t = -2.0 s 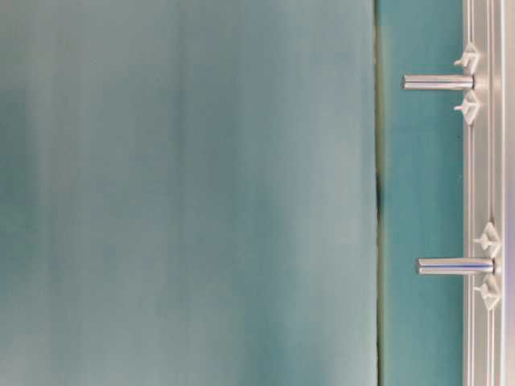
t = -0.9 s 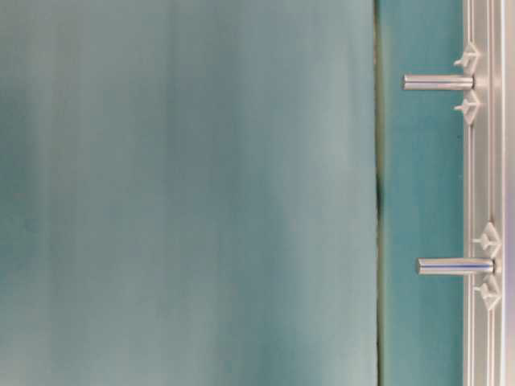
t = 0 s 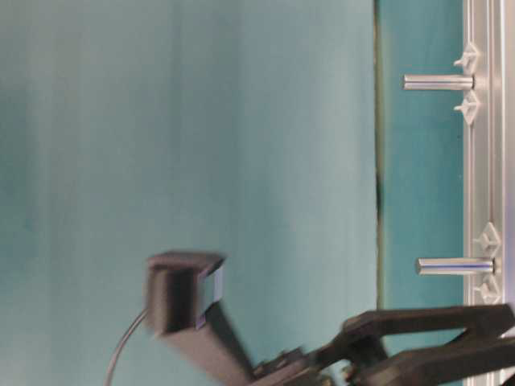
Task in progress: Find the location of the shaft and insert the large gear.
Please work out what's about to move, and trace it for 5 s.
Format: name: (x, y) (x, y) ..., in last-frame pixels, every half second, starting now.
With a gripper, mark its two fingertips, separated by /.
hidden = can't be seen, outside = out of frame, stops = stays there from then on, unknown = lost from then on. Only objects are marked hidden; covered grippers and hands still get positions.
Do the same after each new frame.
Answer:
robot's left gripper: (474, 273)/outside outside outside outside outside outside outside outside outside outside (505, 248)/outside

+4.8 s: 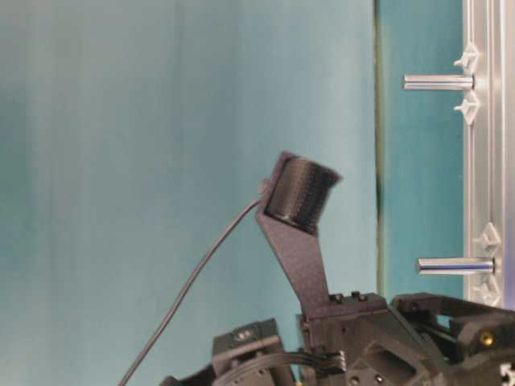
large blue gear: hidden (467, 254) (379, 134) (392, 88) (373, 68) (399, 74) (408, 76) (406, 73) (404, 72) (402, 79) (403, 82)
robot's left gripper: outside (399, 201)/(445, 218) (309, 104)/(344, 101) (322, 60)/(363, 50) (303, 45)/(342, 33) (317, 45)/(355, 36) (346, 50)/(386, 41) (355, 75)/(393, 69) (368, 94)/(404, 87) (386, 94)/(427, 90) (380, 113)/(419, 110)

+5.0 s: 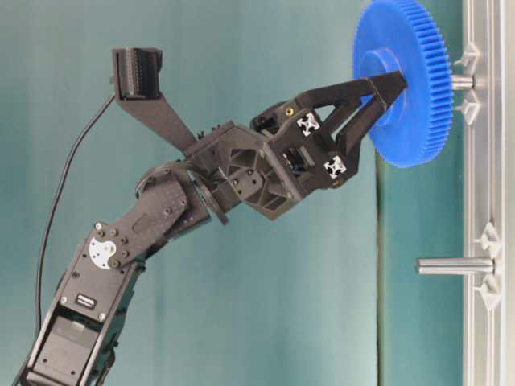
large blue gear: (403, 82) (404, 79) (404, 79) (403, 79) (447, 80) (458, 80) stops
robot's left gripper: (380, 112)/(419, 109) (372, 92)/(411, 87) (361, 82)/(403, 75) (348, 74)/(387, 64) (352, 71)/(392, 62) (355, 64)/(396, 52) (290, 82)/(314, 59) (241, 155)/(248, 136) (210, 190)/(210, 181) (205, 222)/(198, 219) (209, 248)/(204, 253)

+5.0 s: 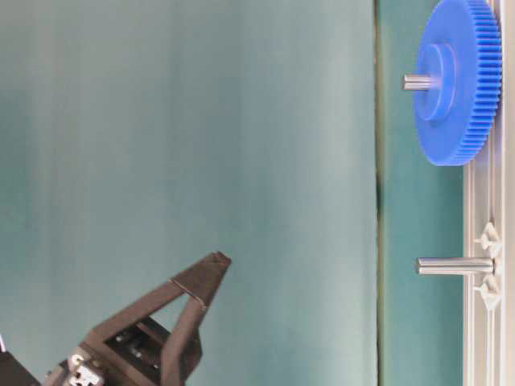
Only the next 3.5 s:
robot's left gripper: (209, 248)/(204, 253) (208, 252)/(202, 259) (216, 257)/(212, 266) (223, 261)/(219, 272) (222, 263)/(219, 274) (223, 263)/(220, 274) (225, 264)/(222, 275) (228, 266)/(225, 278)

